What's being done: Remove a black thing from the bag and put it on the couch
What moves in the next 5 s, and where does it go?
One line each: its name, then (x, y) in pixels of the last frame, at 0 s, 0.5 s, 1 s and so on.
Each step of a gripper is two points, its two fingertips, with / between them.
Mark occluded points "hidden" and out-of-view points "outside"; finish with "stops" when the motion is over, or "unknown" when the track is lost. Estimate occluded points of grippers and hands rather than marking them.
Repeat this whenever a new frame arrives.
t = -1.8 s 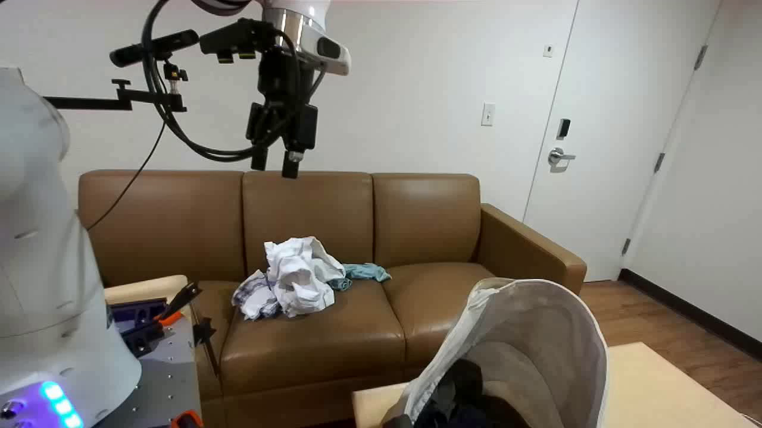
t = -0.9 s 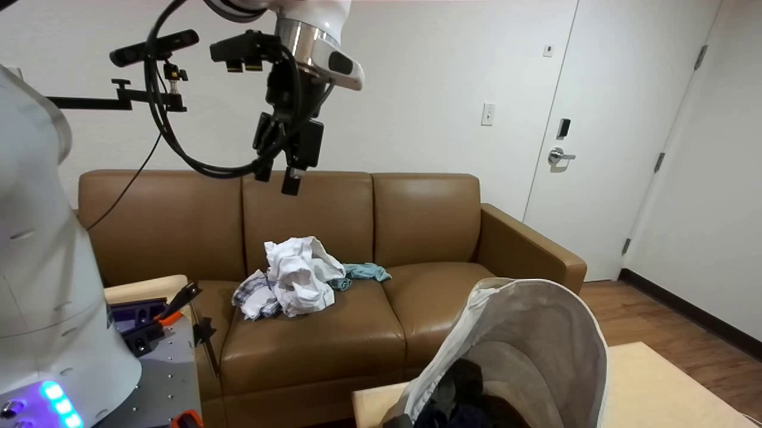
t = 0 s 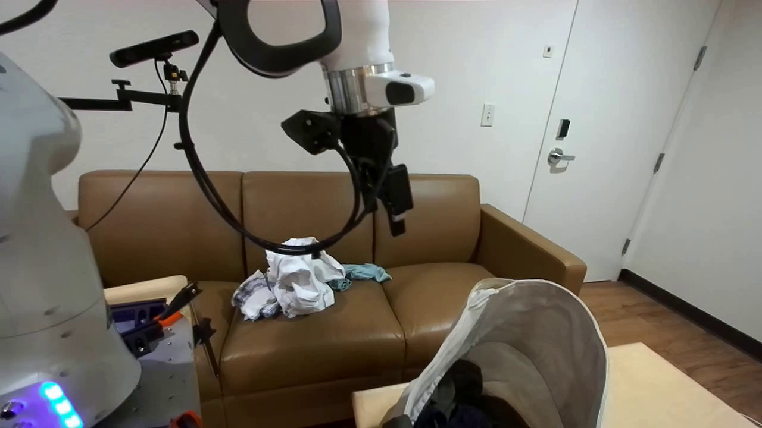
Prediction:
gripper: (399, 234)/(375, 213) (442, 255)/(416, 231) (452, 281)/(426, 252) outside/(458, 396) outside/(459, 401) outside/(469, 410) outside outside outside outside outside

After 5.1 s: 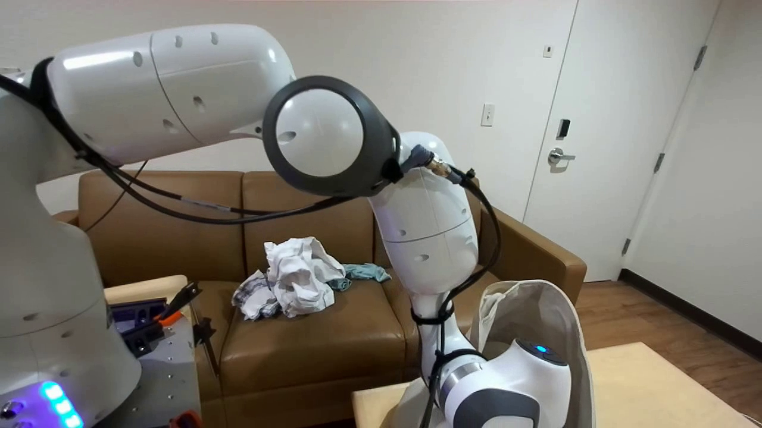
dark navy-black garment: hidden hidden (482, 422) (482, 422) (482, 422) (482, 422) hidden hidden hidden hidden (619, 300)
beige fabric laundry bag: (505, 367) (513, 366) (517, 367) (519, 367) (517, 367) (513, 367) (510, 368) (510, 369) (516, 368) (519, 368) (523, 367)
gripper: outside outside outside outside outside outside outside outside outside (669, 305)/(665, 302) (670, 226)/(665, 224)

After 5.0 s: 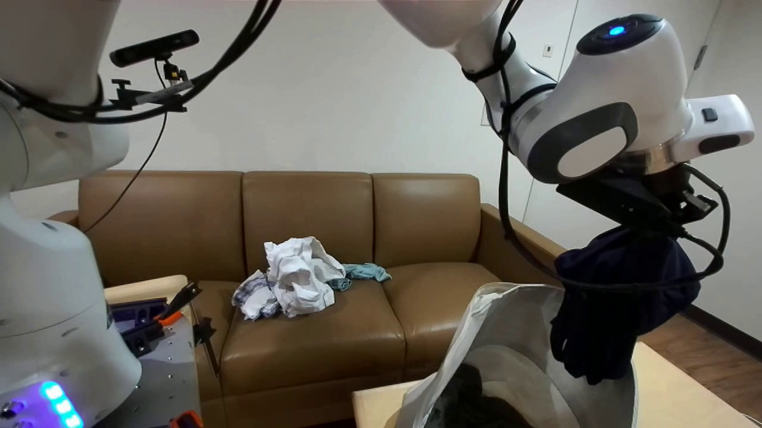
dark navy-black garment: (619, 300) (588, 225) (553, 159) (498, 145) (442, 132) (392, 126) (362, 150) (333, 174) (315, 195) (307, 212) (299, 230)
gripper: (670, 226)/(665, 224) (659, 200)/(655, 199) (565, 87)/(562, 86) (476, 47)/(474, 47) (477, 51)/(475, 51) (392, 72)/(391, 72) (344, 101)/(342, 101) (338, 116)/(336, 115) (311, 155)/(309, 155) (312, 158)/(310, 158) (294, 186)/(292, 186)

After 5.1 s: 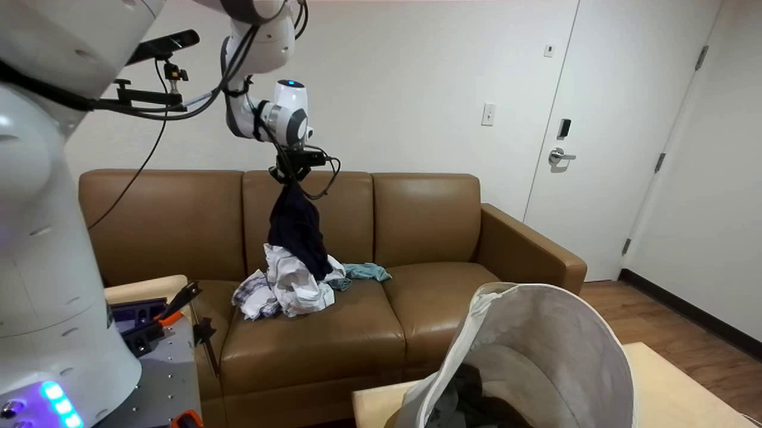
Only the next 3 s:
dark navy-black garment: (298, 232) (291, 247) (287, 249) (281, 253) (267, 273) (254, 297) (254, 297)
gripper: (292, 191)/(290, 191) (283, 212)/(281, 212) (297, 200)/(283, 199) (332, 187)/(308, 182) (371, 166)/(346, 160) (386, 144)/(359, 137) (376, 131)/(350, 119)

